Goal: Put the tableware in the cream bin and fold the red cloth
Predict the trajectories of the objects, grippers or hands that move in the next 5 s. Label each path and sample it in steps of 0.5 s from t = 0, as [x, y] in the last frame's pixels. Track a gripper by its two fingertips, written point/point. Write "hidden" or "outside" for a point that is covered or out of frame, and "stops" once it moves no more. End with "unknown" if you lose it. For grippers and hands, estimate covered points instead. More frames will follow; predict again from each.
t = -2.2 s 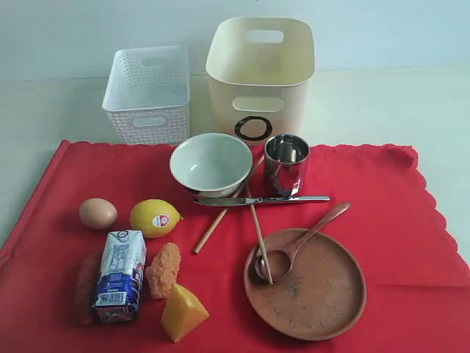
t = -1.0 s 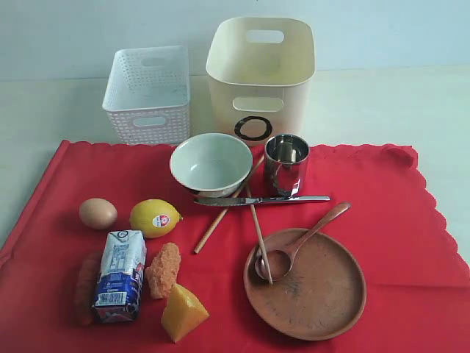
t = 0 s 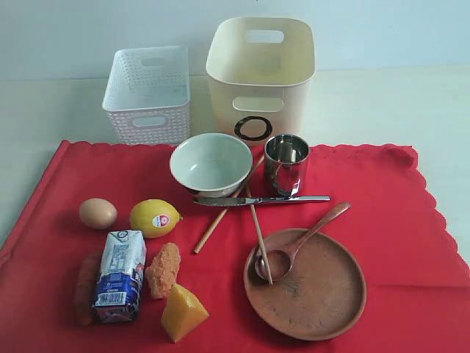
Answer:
brown egg: [98, 213] [98, 213] [98, 213] [98, 213] [98, 213] [98, 213] [98, 213] [101, 205] [109, 170] [110, 105] [124, 76]
robot's left gripper: outside outside outside [64, 100]/[71, 100] [65, 164]/[106, 167] [73, 189]/[115, 202] [82, 204]/[120, 222] [85, 197]/[115, 210] [99, 173]/[128, 179] [97, 100]/[127, 99] [106, 66]/[139, 66]

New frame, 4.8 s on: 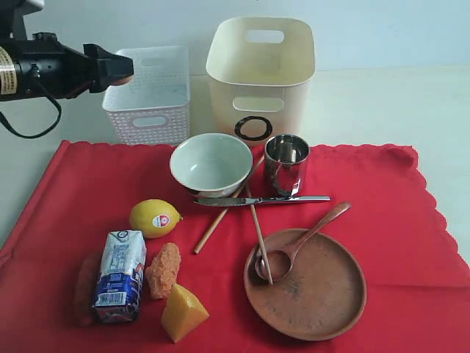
brown egg: [116, 72] [135, 83] [148, 89] [148, 94] hidden [151, 97] [141, 85] stops
robot's left gripper: [104, 69]/[135, 68] [120, 79]/[151, 79] [135, 85]/[163, 87] [136, 88]/[164, 93] [129, 68]/[168, 73] [168, 48]/[169, 48] [150, 119]/[150, 119] [148, 217]/[149, 217] [113, 197]/[147, 214] [117, 177]/[153, 216] [143, 176]/[174, 222]

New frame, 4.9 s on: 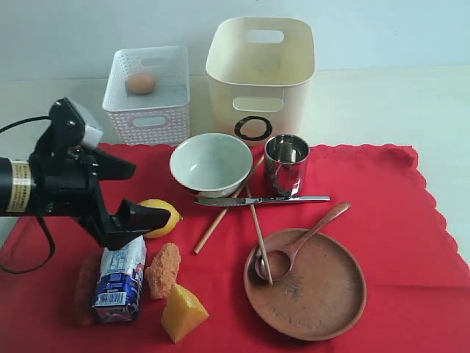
yellow lemon with sticker: [155, 218] [155, 218] [154, 215] [151, 200] [129, 100] [128, 56] [134, 82] [142, 107] stops
robot's left gripper: [136, 173]/[168, 219] [141, 186]/[171, 231] [149, 199]/[166, 225] [148, 194]/[165, 219] [112, 80]/[141, 105] [111, 38]/[143, 52] [122, 82]/[152, 87] [118, 82]/[160, 90] [106, 60]/[107, 61] [94, 137]/[94, 137] [90, 218]/[91, 218]

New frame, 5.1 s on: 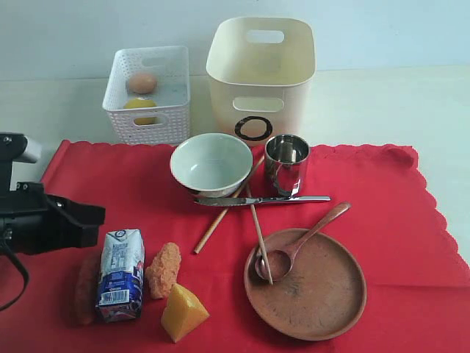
blue and white milk carton: [121, 275] [121, 275] [121, 275] [121, 275] [120, 275] [121, 270] [139, 219] [136, 131] [116, 57] [132, 82] [135, 88]
orange fried chicken piece: [163, 271] [163, 271] [163, 271] [163, 271] [163, 271] [167, 270] [175, 267] stops
robot's left gripper: [98, 216]/[100, 216] [114, 220]/[151, 244] [91, 186]/[137, 203] [110, 229]/[152, 242] [110, 244]/[152, 257] [117, 243]/[143, 251] [147, 188]/[169, 195] [118, 81]/[141, 85] [91, 22]/[118, 20] [111, 57]/[135, 53] [112, 62]/[139, 58]

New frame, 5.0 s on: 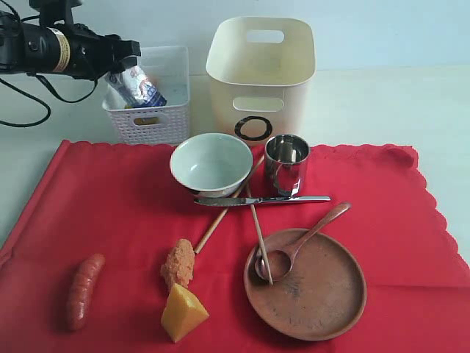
brown egg: [144, 85] [140, 93] stops
blue and white milk carton: [135, 88] [141, 120] stops
red sausage: [84, 291] [84, 291] [84, 291] [84, 291] [84, 291] [84, 291] [84, 291] [84, 291] [84, 291] [76, 290] [74, 216]
robot's left gripper: [112, 62]/[139, 58] [108, 60]/[152, 53] [135, 33]/[162, 33] [180, 18]/[181, 18] outside [71, 94]/[72, 95] [121, 183]/[121, 183] [60, 245]/[104, 270] [60, 274]/[102, 300] [70, 289]/[93, 303] [74, 220]/[100, 233]

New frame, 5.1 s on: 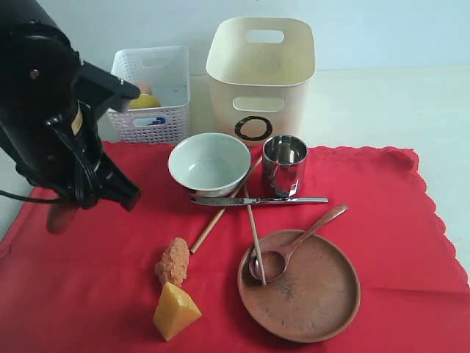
red sausage: [74, 198] [109, 113] [124, 103] [139, 92] [154, 82] [172, 93] [179, 95] [179, 95] hidden [179, 95] [179, 95]
robot's left gripper: [69, 196]/[96, 210] [98, 118]/[121, 136] [71, 51]/[98, 61] [134, 37]/[154, 41] [144, 61]/[170, 64] [143, 70]/[173, 72] [119, 57]/[122, 57] [162, 57]/[163, 57] [181, 134]/[181, 134] [154, 216]/[155, 216] [140, 261]/[141, 262]

